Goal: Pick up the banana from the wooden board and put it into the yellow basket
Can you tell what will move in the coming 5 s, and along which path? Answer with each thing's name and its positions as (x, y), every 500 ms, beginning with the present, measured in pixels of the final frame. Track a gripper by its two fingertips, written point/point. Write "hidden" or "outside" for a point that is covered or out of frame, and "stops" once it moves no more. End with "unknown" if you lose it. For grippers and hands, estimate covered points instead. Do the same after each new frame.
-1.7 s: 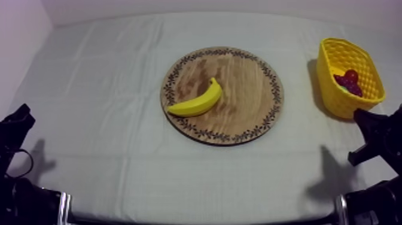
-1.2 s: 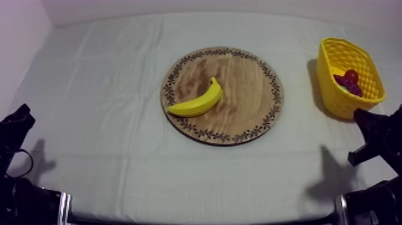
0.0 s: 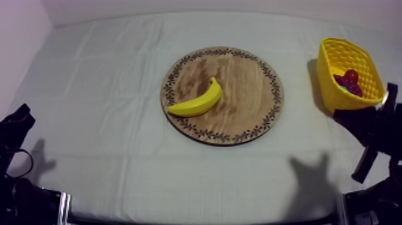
yellow banana: (198, 103) (198, 103) (198, 103) (198, 103) (198, 103) (198, 103) (198, 103) (198, 103) (197, 102) (196, 101) (196, 94)
robot's right gripper: (337, 112)/(337, 112) (320, 55)/(320, 55) (257, 29)/(257, 29) (224, 29)/(224, 29) (215, 47)/(205, 27) (216, 61)/(196, 9) (217, 94)/(199, 49) (213, 107)/(201, 70) (209, 118)/(199, 83) (202, 111)/(197, 94) (200, 103)/(197, 89)

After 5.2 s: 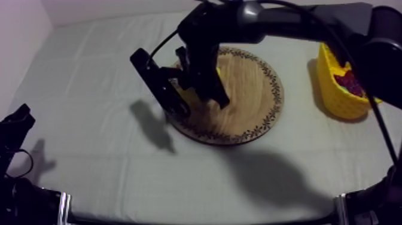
yellow banana: (197, 91) (201, 57) (213, 30) (253, 18) (310, 17) (350, 27) (370, 37) (371, 52) (361, 72) (351, 82) (346, 84)
robot's right gripper: (202, 96)/(198, 82) (209, 53)/(204, 35) (217, 48)/(213, 29) (250, 26)/(254, 10) (299, 18)/(308, 8) (339, 22)/(350, 16) (359, 33)/(370, 28) (357, 52)/(368, 47) (347, 71)/(358, 66) (334, 81)/(358, 73) (334, 73)/(362, 64)

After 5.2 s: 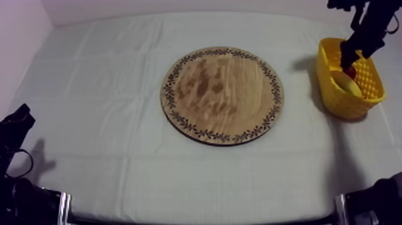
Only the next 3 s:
robot's right gripper: (339, 63)/(367, 54) (350, 50)/(375, 42) (363, 58)/(377, 53) (361, 83)/(366, 81) (363, 112)/(363, 111) (361, 115)/(361, 115) (359, 113)/(359, 112)

